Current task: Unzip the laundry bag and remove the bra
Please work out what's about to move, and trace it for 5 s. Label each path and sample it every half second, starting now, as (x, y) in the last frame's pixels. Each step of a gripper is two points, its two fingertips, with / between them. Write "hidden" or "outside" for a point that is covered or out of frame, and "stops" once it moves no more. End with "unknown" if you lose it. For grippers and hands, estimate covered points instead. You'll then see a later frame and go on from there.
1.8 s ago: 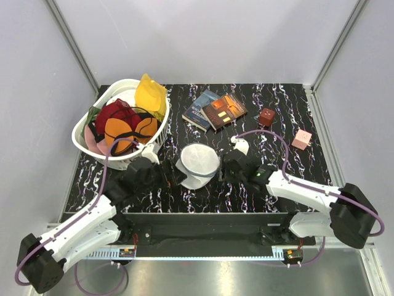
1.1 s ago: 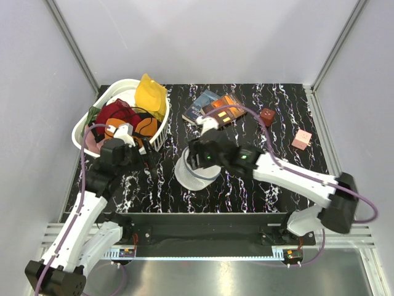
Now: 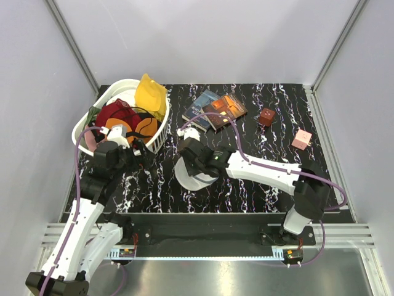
white mesh laundry bag: (197, 167) (197, 168) (213, 173) (213, 173) (213, 173) (214, 173) (218, 172) (228, 181) stops
grey bra with black straps: hidden (197, 166) (197, 166) (197, 166) (197, 166) (197, 165) (204, 166) (210, 175) stops
robot's left gripper: (134, 157)/(154, 154) (134, 157)/(154, 154) (134, 157)/(154, 154) (140, 158)/(159, 156) (171, 163)/(189, 163) (184, 162)/(187, 162) (180, 164)/(180, 164) (191, 178)/(191, 178) (197, 179)/(197, 179) stops
robot's right gripper: (189, 168)/(189, 168) (207, 160)/(207, 160) (241, 161)/(254, 163) (223, 164)/(235, 164) (204, 168)/(215, 168) (211, 172)/(211, 172) (225, 164)/(225, 164) (228, 175)/(237, 175) (212, 174)/(220, 173) (206, 181)/(215, 178) (209, 178)/(209, 177)

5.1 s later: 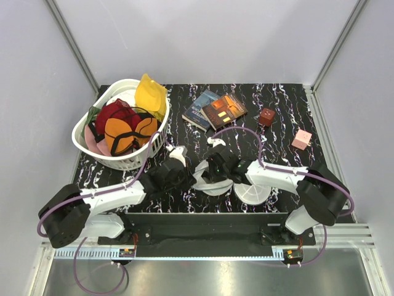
grey bra with black straps: (212, 176) (211, 176) (213, 174) (215, 170) (217, 161) (237, 144) (228, 150) (232, 145) (218, 149) (215, 151) (217, 157)
robot's left gripper: (195, 180)/(195, 180) (193, 180)/(193, 180) (194, 178)/(194, 178) (193, 178)/(193, 178) (192, 179)/(192, 179) (190, 179)/(190, 179) (186, 165)/(205, 167) (178, 154)/(194, 163) (197, 154)/(215, 164) (204, 146)/(223, 155) (215, 152)/(220, 154)
robot's right gripper: (209, 177)/(209, 177) (213, 169)/(213, 169) (216, 168)/(216, 168) (227, 154)/(227, 154) (230, 133)/(230, 133) (240, 114)/(240, 114) (239, 112)/(239, 112) (227, 115)/(227, 115) (222, 117)/(222, 117) (215, 119)/(215, 119) (214, 123)/(214, 123)

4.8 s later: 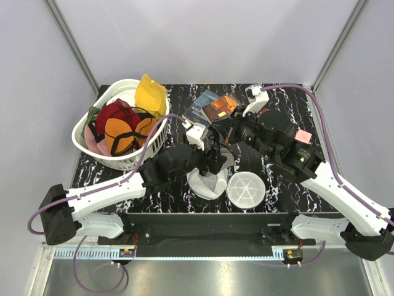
grey bra with black straps: (219, 154) (213, 160) (193, 156) (153, 108) (143, 100) (139, 97) stops
robot's left gripper: (208, 148)/(226, 157) (216, 154)/(216, 154) (190, 142)/(190, 142) (147, 94)/(147, 94) (133, 79)/(133, 79) (115, 93)/(133, 87) (109, 97)/(128, 88) (120, 119)/(139, 113) (126, 138)/(145, 134) (129, 139)/(148, 136) (131, 140)/(149, 137)
robot's right gripper: (213, 122)/(213, 122) (217, 125)/(217, 125) (224, 136)/(236, 134) (227, 145)/(243, 143) (225, 149)/(242, 147) (223, 150)/(240, 148) (223, 152)/(241, 150) (229, 158)/(246, 159) (253, 177)/(268, 185) (261, 188)/(269, 193) (264, 192)/(266, 193)

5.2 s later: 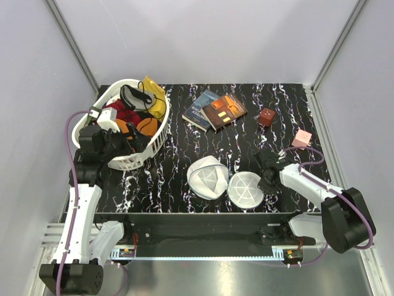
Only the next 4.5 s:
white mesh laundry bag: (225, 183) (223, 176) (228, 167) (223, 166) (218, 167) (218, 169) (214, 170) (218, 169) stops
robot's left gripper: (131, 140)/(149, 138) (146, 146)/(165, 147) (169, 170)/(187, 173) (182, 171)/(199, 174) (188, 170)/(205, 173) (184, 167)/(202, 170) (169, 164)/(188, 165) (155, 161)/(176, 161) (127, 156)/(149, 152) (120, 155)/(143, 152)
robot's right gripper: (265, 192)/(265, 192) (263, 174)/(263, 174) (265, 154)/(265, 154) (247, 152)/(247, 152) (216, 157)/(216, 157) (206, 168)/(206, 168) (199, 174)/(199, 174) (194, 162)/(213, 163) (246, 149)/(265, 154) (262, 157)/(282, 163)

